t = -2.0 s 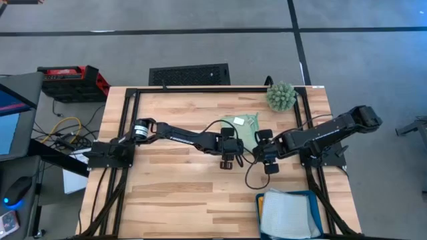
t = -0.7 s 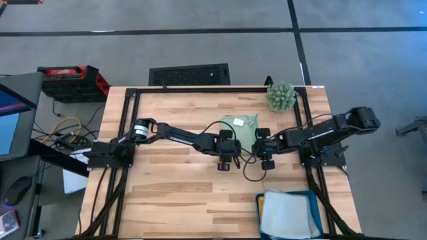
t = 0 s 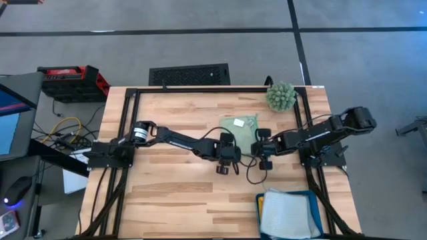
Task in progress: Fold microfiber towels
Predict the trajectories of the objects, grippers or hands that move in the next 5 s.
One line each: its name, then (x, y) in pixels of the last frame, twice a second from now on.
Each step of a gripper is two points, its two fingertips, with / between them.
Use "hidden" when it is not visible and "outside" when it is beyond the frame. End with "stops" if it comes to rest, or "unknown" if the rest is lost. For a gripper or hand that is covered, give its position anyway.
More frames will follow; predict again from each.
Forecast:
light green microfiber towel: (239, 135) (239, 135) (239, 135) (240, 136) (246, 139) (253, 144) (261, 163) (269, 182) (276, 195) (283, 203) (283, 205)
robot's left gripper: (232, 150)/(231, 156) (235, 151)/(234, 158) (234, 150)/(234, 156) (232, 149)/(232, 155) (233, 149)/(233, 150) (244, 154)/(244, 154) (252, 172)/(252, 172) (260, 191)/(260, 191) (262, 205)/(262, 205) (268, 218)/(268, 218) (267, 223)/(267, 223)
robot's right gripper: (256, 151)/(256, 148) (255, 149)/(255, 149) (255, 149)/(255, 149) (255, 149)/(255, 149) (256, 150)/(256, 150) (266, 157)/(266, 156) (279, 172)/(279, 171) (293, 196)/(292, 195) (298, 209)/(298, 208) (306, 225)/(306, 224) (303, 231)/(303, 230)

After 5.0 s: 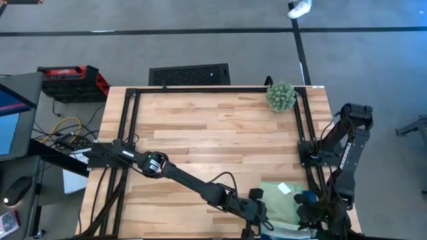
robot's left gripper: (267, 223)/(267, 223) (266, 219)/(265, 225) (264, 215)/(262, 224) (256, 201)/(255, 206) (237, 176)/(237, 176) (224, 155)/(224, 155) (201, 130)/(201, 130) (176, 135)/(176, 135) (163, 139)/(163, 139) (163, 145)/(163, 145) (166, 150)/(166, 150)
robot's right gripper: (303, 231)/(303, 230) (303, 232)/(300, 227) (306, 237)/(299, 225) (305, 232)/(298, 224) (290, 198)/(289, 196) (292, 179)/(291, 178) (291, 173)/(290, 172) (292, 164)/(292, 164) (289, 166)/(288, 166) (284, 172)/(283, 172) (280, 170)/(280, 169)

